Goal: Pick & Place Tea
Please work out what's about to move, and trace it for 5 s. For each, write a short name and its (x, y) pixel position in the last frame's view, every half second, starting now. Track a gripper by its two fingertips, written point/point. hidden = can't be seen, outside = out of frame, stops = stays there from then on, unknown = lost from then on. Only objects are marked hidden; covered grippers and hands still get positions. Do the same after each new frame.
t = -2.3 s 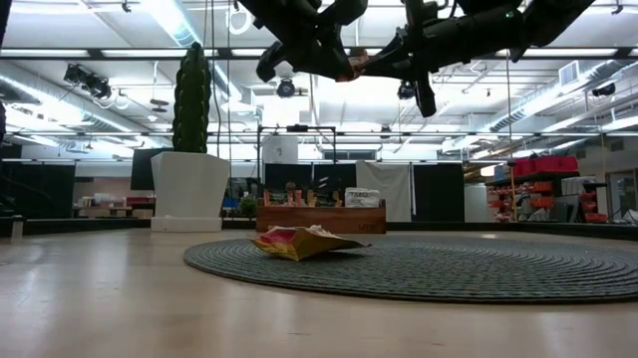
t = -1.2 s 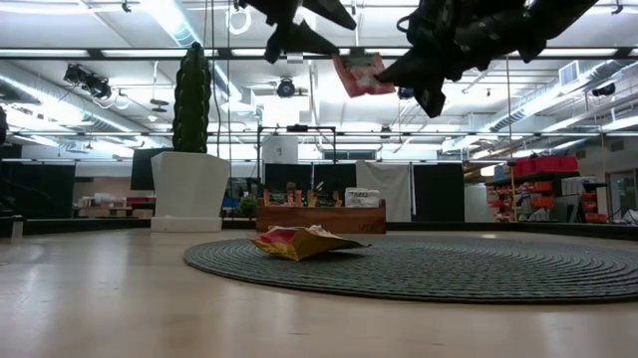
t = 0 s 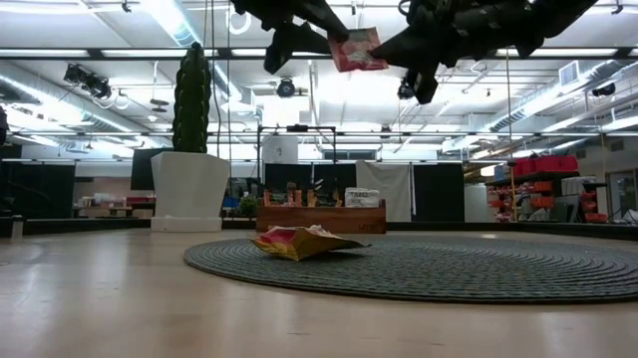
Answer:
red tea packet: (357, 50) (352, 55) (318, 106) (304, 145) (287, 175) (284, 189) (282, 203) (281, 208) stops
robot's left gripper: (340, 53)/(347, 36) (341, 51)/(341, 50) (314, 91)/(314, 91) (299, 131)/(299, 131) (280, 158)/(280, 158) (281, 182)/(281, 182) (279, 189)/(280, 189) (272, 186)/(277, 190) (305, 153)/(313, 161) (324, 119)/(331, 113) (289, 119)/(311, 94)
robot's right gripper: (373, 56)/(373, 56) (374, 51)/(374, 55) (389, 24)/(385, 41) (386, 32)/(384, 47) (385, 35)/(383, 49) (383, 36)/(382, 50) (384, 37)/(382, 51) (384, 37)/(382, 51) (383, 40)/(382, 54) (390, 35)/(388, 49) (400, 44)/(397, 58)

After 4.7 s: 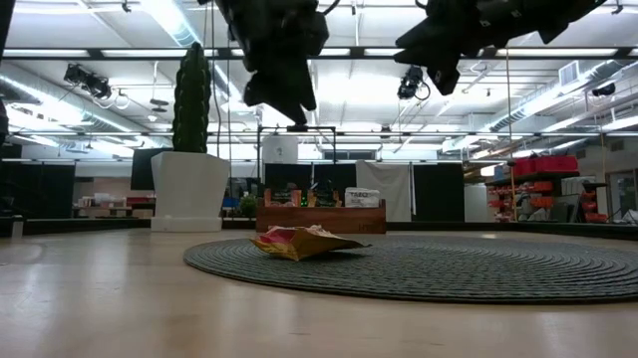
yellow and pink tea packet: (305, 244) (305, 244) (305, 244) (305, 244) (325, 243) (330, 176) (335, 118) (342, 101) (344, 96) (346, 91) (344, 86)
robot's left gripper: (303, 123)/(311, 109) (273, 145)/(305, 115) (247, 232)/(293, 207) (246, 254)/(285, 237) (264, 249)/(271, 245) (280, 216)/(280, 215) (299, 127)/(299, 127) (311, 121)/(311, 121) (313, 116)/(313, 116) (317, 111)/(317, 111) (315, 111)/(317, 111)
robot's right gripper: (396, 44)/(394, 57) (411, 46)/(407, 61) (428, 42)/(421, 58) (427, 36)/(420, 52) (425, 39)/(419, 55) (425, 40)/(419, 55) (412, 48)/(409, 65) (385, 35)/(383, 63) (352, 60)/(355, 86) (351, 72)/(353, 92) (350, 80)/(350, 80)

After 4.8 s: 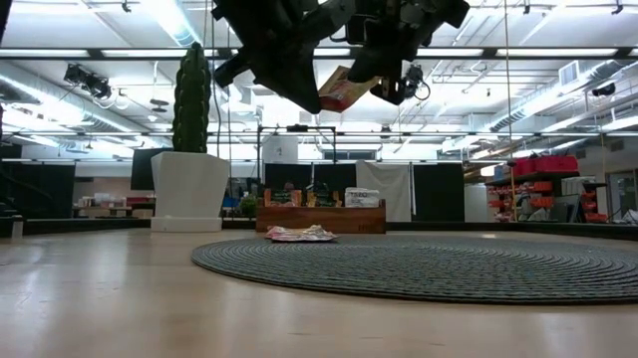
yellow and pink tea packet: (346, 89) (341, 80) (333, 118) (328, 160) (325, 190) (324, 203) stops
robot's left gripper: (317, 110)/(317, 110) (298, 120)/(307, 117) (263, 86)/(273, 83) (256, 47)/(264, 42) (253, 53)/(261, 49) (253, 59)/(261, 56) (256, 57)/(264, 54) (263, 73)/(270, 68) (291, 143)/(300, 137) (282, 204)/(301, 203) (281, 223)/(295, 222)
robot's right gripper: (352, 78)/(352, 79) (347, 70)/(347, 70) (334, 106)/(334, 106) (329, 151)/(329, 151) (326, 179)/(326, 179) (323, 191)/(323, 191) (318, 182)/(322, 183) (344, 93)/(347, 102) (378, 72)/(381, 90) (391, 90)/(392, 110) (385, 77)/(386, 98)

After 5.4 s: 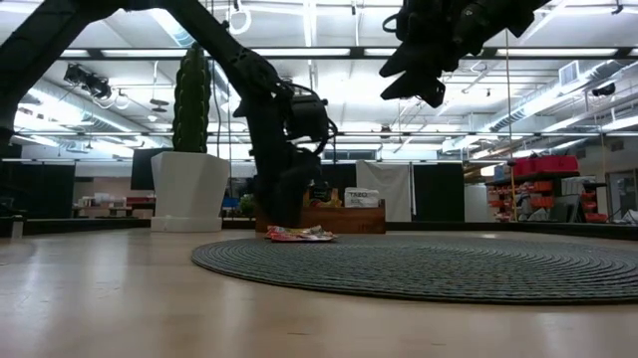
white and orange tea packet: (303, 231) (313, 195) (322, 160) (335, 127) (359, 105) (365, 102) (371, 92) (363, 134) (358, 178) (359, 200) (359, 206)
robot's left gripper: (281, 234)/(294, 234) (287, 237)/(291, 237) (298, 203)/(298, 203) (332, 123)/(332, 123) (353, 104)/(353, 104) (353, 104)/(354, 103) (333, 107)/(344, 100) (299, 103)/(311, 95) (284, 108)/(296, 103) stops
robot's right gripper: (381, 75)/(382, 96) (381, 74)/(382, 96) (380, 78)/(382, 99) (378, 94)/(385, 113) (376, 84)/(380, 110) (370, 94)/(370, 95) (379, 95)/(379, 95) (354, 111)/(354, 111) (356, 169)/(356, 169) (356, 188)/(356, 188) (354, 191)/(353, 190)

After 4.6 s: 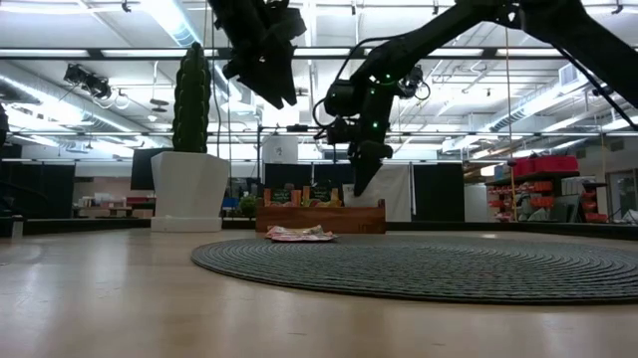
yellow and pink tea packet: (296, 233) (296, 233) (296, 233) (296, 233) (296, 233) (296, 233) (295, 231) (293, 226) (320, 159) (336, 136) (348, 125)
robot's left gripper: (282, 108)/(294, 104) (282, 109)/(294, 105) (280, 112)/(291, 107) (300, 131)/(297, 125) (296, 186)/(292, 181) (285, 229)/(280, 226) (283, 235)/(279, 233) (277, 226)/(277, 226) (300, 160)/(300, 160) (321, 141)/(321, 141) (332, 133)/(332, 132)
robot's right gripper: (357, 193)/(357, 193) (355, 191)/(354, 190) (371, 123)/(371, 129) (410, 67)/(401, 83) (424, 101)/(416, 118) (409, 90)/(401, 107) (405, 93)/(399, 108) (401, 93)/(396, 108) (376, 80)/(378, 97) (361, 99)/(366, 118) (353, 108)/(358, 126)

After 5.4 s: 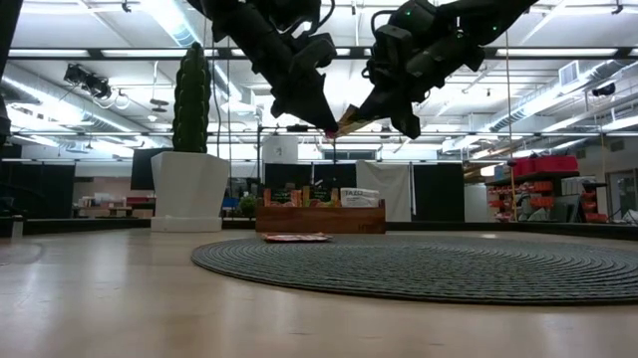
yellow and pink tea packet: (349, 121) (351, 116) (334, 93) (328, 165) (320, 179) (322, 193) (322, 197) stops
robot's left gripper: (334, 131)/(335, 130) (319, 125)/(322, 123) (287, 87)/(292, 81) (273, 56)/(278, 50) (270, 61)/(275, 56) stops
robot's right gripper: (355, 117)/(356, 119) (358, 115)/(358, 115) (343, 88)/(343, 88) (330, 148)/(330, 148) (321, 165)/(321, 165) (324, 183)/(324, 183) (323, 183)/(323, 183) (323, 185)/(323, 185) (321, 186)/(321, 186) (326, 189)/(325, 185) (318, 183)/(320, 177)

